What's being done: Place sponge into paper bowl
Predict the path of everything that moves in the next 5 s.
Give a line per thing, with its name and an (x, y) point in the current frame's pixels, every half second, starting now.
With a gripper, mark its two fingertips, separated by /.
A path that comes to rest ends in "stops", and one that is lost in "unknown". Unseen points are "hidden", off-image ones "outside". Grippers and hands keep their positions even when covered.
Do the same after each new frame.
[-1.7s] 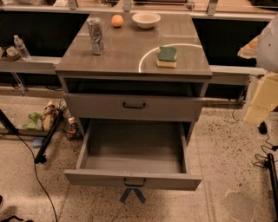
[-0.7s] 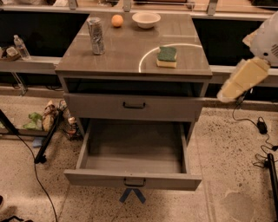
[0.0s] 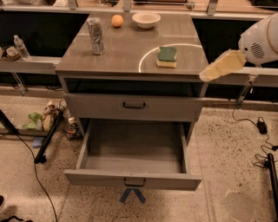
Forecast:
green and yellow sponge: (167, 57) (167, 57) (167, 57) (167, 57) (167, 57) (167, 57) (167, 57) (167, 57) (166, 54) (164, 50) (162, 46)
robot gripper: (201, 77)/(242, 38) (187, 66)/(228, 36) (182, 60)/(223, 34) (179, 57)/(220, 32) (167, 60)/(207, 36) (157, 63)/(194, 40) (152, 63)/(187, 42) (147, 63)/(181, 44) (147, 59)/(176, 43) (150, 55)/(172, 42) (152, 50)/(167, 41)

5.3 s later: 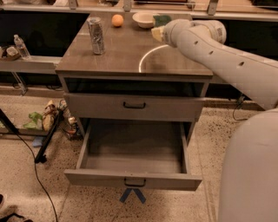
green and yellow sponge: (162, 25) (160, 16) (158, 13) (156, 9) (154, 7) (152, 6) (150, 6) (149, 7) (148, 7) (146, 7) (145, 7)
robot gripper: (153, 31)/(168, 21) (151, 24)/(165, 14) (149, 20)/(163, 10) (146, 15)/(161, 6) (144, 13)/(159, 5) (143, 12)/(157, 4) (140, 12)/(155, 4) (138, 13)/(153, 5) (137, 13)/(152, 5) (135, 13)/(152, 5) (132, 13)/(153, 4)

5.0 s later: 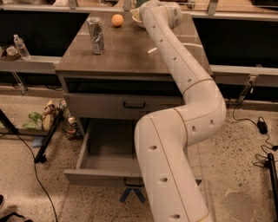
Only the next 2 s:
green and yellow sponge: (145, 7) (140, 29) (139, 36) stops
robot gripper: (132, 13)/(153, 4) (125, 17)/(158, 5) (122, 18)/(160, 5) (126, 16)/(164, 4) (138, 10)/(176, 0)

